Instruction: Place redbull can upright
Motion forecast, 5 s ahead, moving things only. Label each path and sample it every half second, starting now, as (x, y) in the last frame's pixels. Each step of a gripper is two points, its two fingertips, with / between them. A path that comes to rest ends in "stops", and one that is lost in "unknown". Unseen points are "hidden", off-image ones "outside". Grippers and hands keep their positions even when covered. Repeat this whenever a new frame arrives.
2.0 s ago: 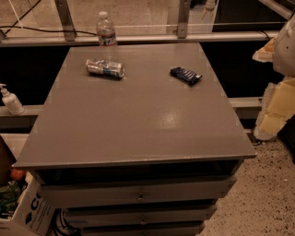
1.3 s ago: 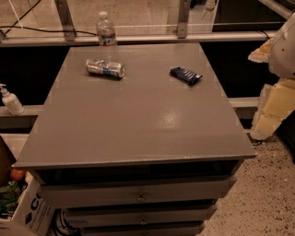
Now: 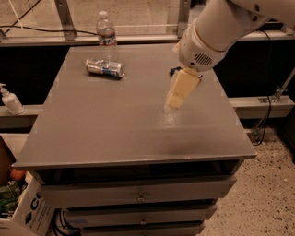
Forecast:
robot gripper with yellow fingers: (170, 109)/(175, 49) (150, 103)/(157, 45) (142, 104)/(148, 49) (131, 103)/(137, 52) (123, 100)/(130, 53) (115, 97)/(122, 54) (108, 93)/(116, 53) (106, 93)/(112, 55) (104, 92)/(110, 56) (102, 92)/(108, 56) (100, 91)/(106, 56)

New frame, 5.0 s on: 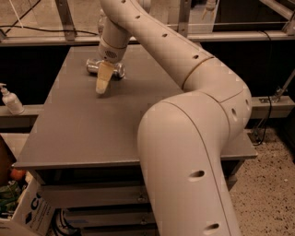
silver and blue Red Bull can: (105, 69) (105, 69) (105, 69) (105, 69) (105, 69) (104, 71) (100, 76) (102, 74) (108, 73) (113, 68) (117, 65)
robot gripper with yellow fingers: (100, 91)/(106, 56) (96, 91)/(103, 56) (92, 91)/(99, 56) (91, 91)/(97, 56) (91, 91)/(98, 57) (91, 90)/(98, 60) (91, 88)/(98, 66) (95, 82)/(99, 68) (100, 81)/(105, 67) (106, 76)/(109, 62) (109, 72)/(113, 58)

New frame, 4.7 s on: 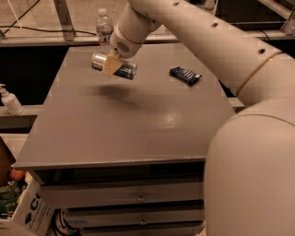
silver and blue Red Bull can: (114, 66) (118, 65) (122, 66) (125, 69) (129, 72) (137, 73) (146, 75) (153, 75) (160, 76) (167, 79) (171, 82)
robot gripper with yellow fingers: (107, 74)/(111, 59) (109, 71)/(114, 57) (112, 72)/(117, 58) (116, 74)/(121, 61) (119, 77)/(124, 64) (128, 78)/(132, 65) (137, 78)/(141, 65) (145, 78)/(148, 66) (152, 79)/(156, 67) (160, 81)/(164, 70) (164, 84)/(169, 72)

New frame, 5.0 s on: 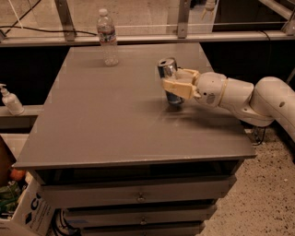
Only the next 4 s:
silver and blue Red Bull can: (171, 82) (176, 85) (179, 87) stops
robot gripper with yellow fingers: (164, 84)/(169, 72) (170, 87)/(175, 76) (172, 88)/(178, 77) (173, 89)/(179, 78) (173, 89)/(179, 78) (174, 99)/(185, 76) (180, 105)/(197, 74) (191, 107)/(210, 72) (203, 105)/(219, 67)

